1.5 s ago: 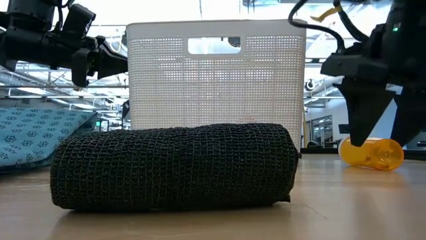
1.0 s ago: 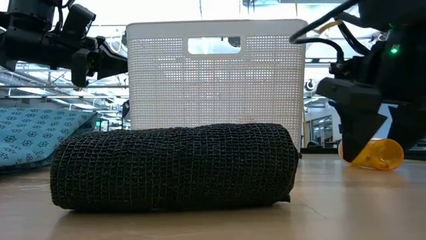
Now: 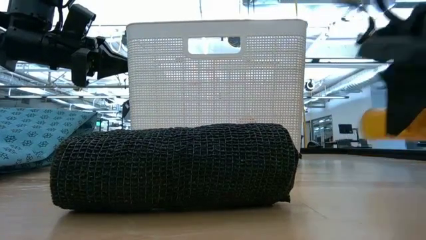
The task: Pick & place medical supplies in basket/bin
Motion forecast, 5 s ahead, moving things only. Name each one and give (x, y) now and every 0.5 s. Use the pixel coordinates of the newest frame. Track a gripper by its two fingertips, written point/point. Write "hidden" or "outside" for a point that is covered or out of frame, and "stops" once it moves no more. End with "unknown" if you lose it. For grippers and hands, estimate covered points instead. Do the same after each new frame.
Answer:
orange pill bottle: (397, 124) hidden hidden hidden hidden hidden (266, 9) (227, 44) (208, 76) hidden hidden
robot's left gripper: (139, 64)/(139, 65) (139, 63)/(139, 64) (139, 63)/(139, 64) (139, 62)/(139, 63) (140, 58)/(140, 59) stops
robot's right gripper: (386, 135)/(404, 136) (358, 47)/(362, 51) (344, 0)/(344, 3) outside outside outside (268, 4)/(269, 7) (228, 49)/(227, 50) (208, 86)/(206, 84) (206, 113)/(203, 110) (209, 144)/(205, 142)

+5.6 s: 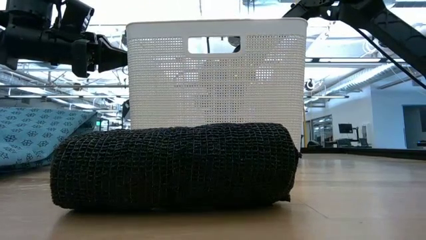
robot's left gripper: (140, 58)/(140, 58) (140, 58)/(140, 58) (140, 58)/(140, 59) (140, 58)/(140, 59) (140, 57)/(140, 58) (141, 41)/(141, 41) outside outside outside (200, 62)/outside (190, 166)/(150, 151)
robot's right gripper: (210, 147)/(205, 144) (214, 136)/(208, 131) (230, 67)/(227, 66) (250, 6)/(250, 6) (286, 26)/(286, 26) (303, 52)/(303, 52) (306, 55)/(306, 55) (306, 60)/(306, 60) (305, 59)/(305, 59) (302, 62)/(302, 62) (302, 67)/(302, 67)

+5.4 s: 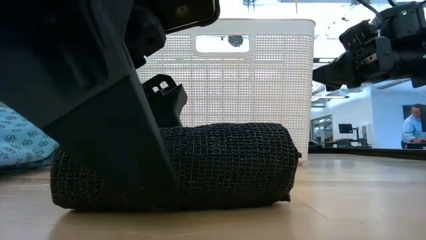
black bandage roll: (174, 167) (172, 171) hidden hidden hidden (116, 29) (136, 43) (186, 55) (235, 67) (248, 107) (250, 131)
robot's left gripper: (191, 186)/(152, 191) (160, 117)/(131, 104) outside outside outside (121, 37)/(120, 35) (129, 21)/(130, 18) (201, 1)/(202, 0) (246, 61)/(246, 60) (248, 110)/(248, 110) (247, 138)/(247, 138)
robot's right gripper: (304, 74)/(304, 74) (305, 73)/(305, 73) (306, 79)/(306, 79) (306, 78)/(306, 78) (306, 78)/(306, 78) (306, 80)/(306, 80) (306, 80)/(306, 80) (306, 78)/(306, 78) (307, 83)/(307, 83) stops

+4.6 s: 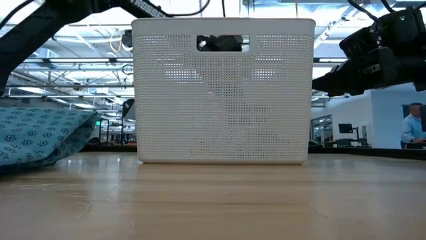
black bandage roll: (248, 117) (250, 135) stops
robot's left gripper: (248, 117)/(248, 117) (248, 139)/(248, 139) (247, 124)/(248, 124) (223, 58)/(220, 54) (156, 39)/(156, 39) (118, 44)/(118, 44) (118, 67)/(118, 67) stops
robot's right gripper: (307, 86)/(307, 86) (307, 86)/(307, 86) (308, 88)/(308, 88) (308, 88)/(308, 88) (308, 86)/(308, 86) (308, 74)/(308, 74) (307, 68)/(307, 68) stops

